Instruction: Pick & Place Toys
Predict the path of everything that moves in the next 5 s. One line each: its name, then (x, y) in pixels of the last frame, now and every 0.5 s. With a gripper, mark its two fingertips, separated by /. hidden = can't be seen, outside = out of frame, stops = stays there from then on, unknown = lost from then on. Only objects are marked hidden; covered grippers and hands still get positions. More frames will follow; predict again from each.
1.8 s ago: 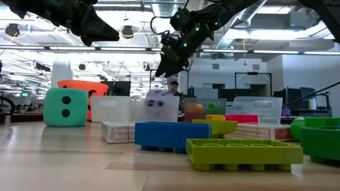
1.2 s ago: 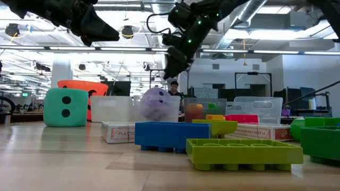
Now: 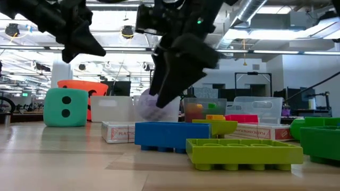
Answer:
teal foam die: (66, 107) (66, 107) (66, 107) (83, 108) (100, 108) (104, 108) (111, 109) (118, 108) (125, 107) (132, 108) (135, 108)
robot's left gripper: (106, 54)/(106, 54) (52, 74)/(52, 74) (36, 98)/(36, 98) (62, 107)/(62, 107) (80, 103)/(80, 103) (76, 104)/(76, 104) (93, 117)/(93, 117) (111, 104)/(111, 104) (111, 107)/(111, 107) (112, 122)/(112, 122) (117, 117)/(117, 117)
robot's right gripper: (158, 105)/(151, 94) (154, 99)/(153, 91) (133, 86)/(140, 83) (145, 93)/(150, 91) (162, 55)/(167, 61) (155, 78)/(163, 81) (153, 78)/(163, 82) (153, 79)/(162, 84) (154, 80)/(162, 86) stops

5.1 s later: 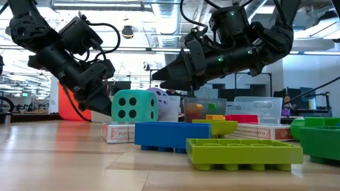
teal foam die: (135, 108) (139, 108) (139, 108) (140, 108) (140, 108) (140, 108) (140, 108) (140, 108) (140, 108) (141, 108) (144, 108)
robot's left gripper: (118, 116)/(118, 116) (123, 111)/(123, 111) (124, 110)/(124, 110) (121, 110)/(121, 110) (122, 110)/(122, 110) (122, 110)/(122, 110) (122, 110)/(122, 110) (122, 110)/(122, 110) (122, 110)/(122, 110) (125, 107)/(125, 107) (127, 104)/(127, 104)
robot's right gripper: (153, 77)/(160, 87) (153, 79)/(161, 88) (154, 83)/(165, 91) (154, 82)/(163, 90) (154, 83)/(164, 90) (156, 87)/(164, 95) (153, 83)/(159, 90) (155, 89)/(161, 94) (155, 88)/(161, 93) (152, 81)/(160, 89) (154, 87)/(165, 93)

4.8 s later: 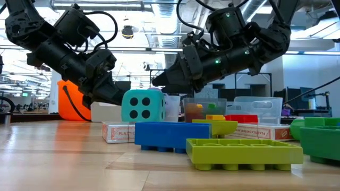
robot's right gripper: (153, 83)/(162, 91) (154, 88)/(165, 93) (154, 87)/(162, 92) (154, 86)/(162, 92) (154, 87)/(162, 93) (150, 91)/(163, 94) (154, 99)/(169, 102) (153, 98)/(163, 101) (153, 98)/(162, 100) (153, 99)/(161, 97) (151, 116)/(163, 111)

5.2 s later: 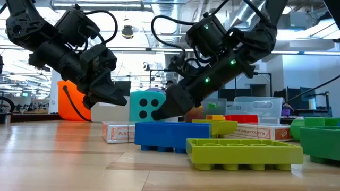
teal foam die: (147, 109) (147, 109) (147, 109) (147, 109) (148, 109) (148, 109) (143, 109) (140, 108) stops
robot's left gripper: (126, 104)/(126, 104) (125, 105)/(125, 105) (117, 116)/(117, 116) (127, 106)/(127, 106) (130, 103)/(130, 103) (130, 103)/(130, 103) (130, 103)/(130, 103) (132, 100)/(132, 100) (134, 96)/(134, 96) (136, 96)/(136, 96) (145, 90)/(145, 90)
robot's right gripper: (154, 117)/(166, 111) (158, 99)/(167, 95) (156, 98)/(164, 96) (156, 98)/(163, 95) (155, 97)/(162, 95) (155, 96)/(161, 95) (154, 95)/(161, 95) (153, 90)/(155, 92) (153, 89)/(154, 93) (154, 91)/(155, 94) (156, 94)/(157, 96)

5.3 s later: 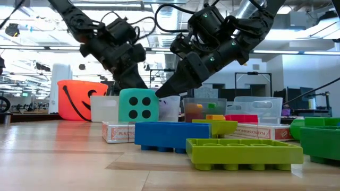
teal foam die: (139, 108) (133, 108) (133, 108) (133, 108) (137, 108) (141, 108) (143, 107) (144, 108) (147, 107) (151, 105) (153, 104)
purple foam die: (154, 104) (161, 104) (159, 104) (158, 104) (158, 104) (158, 104) (158, 104) (158, 104) (158, 104) (158, 104) hidden
robot's left gripper: (148, 92)/(148, 92) (155, 99)/(155, 99) (143, 81)/(143, 81) (120, 86)/(120, 86) (109, 96)/(109, 96) (118, 109)/(118, 109) (121, 107)/(121, 107) (121, 107)/(121, 107) (121, 107)/(121, 107) (130, 102)/(130, 102) (133, 101)/(133, 101)
robot's right gripper: (156, 94)/(157, 96) (159, 98)/(160, 100) (156, 92)/(156, 95) (156, 90)/(155, 94) (154, 88)/(153, 92) (155, 87)/(153, 92) (154, 88)/(153, 92) (155, 89)/(154, 93) (155, 95)/(158, 95) (156, 92)/(155, 95) (162, 97)/(158, 100)

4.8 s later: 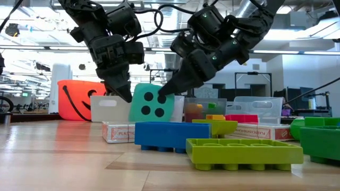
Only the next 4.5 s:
teal foam die: (152, 104) (154, 104) (146, 90) (148, 58) (159, 81) (153, 94) (150, 107) stops
purple foam die: hidden hidden (157, 104) (156, 104) (155, 104) (155, 104) (160, 106) (162, 107) stops
robot's left gripper: (132, 102)/(132, 102) (135, 101)/(135, 101) (124, 67)/(124, 67) (112, 36)/(112, 36) (114, 45)/(114, 45) (113, 45)/(113, 45) (113, 45)/(113, 45) (116, 39)/(116, 39) (128, 19)/(128, 19) outside
robot's right gripper: (160, 94)/(157, 98) (163, 98)/(159, 101) (154, 78)/(153, 84) (153, 43)/(162, 43) (157, 81)/(165, 81) (154, 82)/(162, 80) (157, 88)/(165, 87) (160, 57)/(166, 62) (216, 14)/(207, 26) (259, 75)/(241, 69)

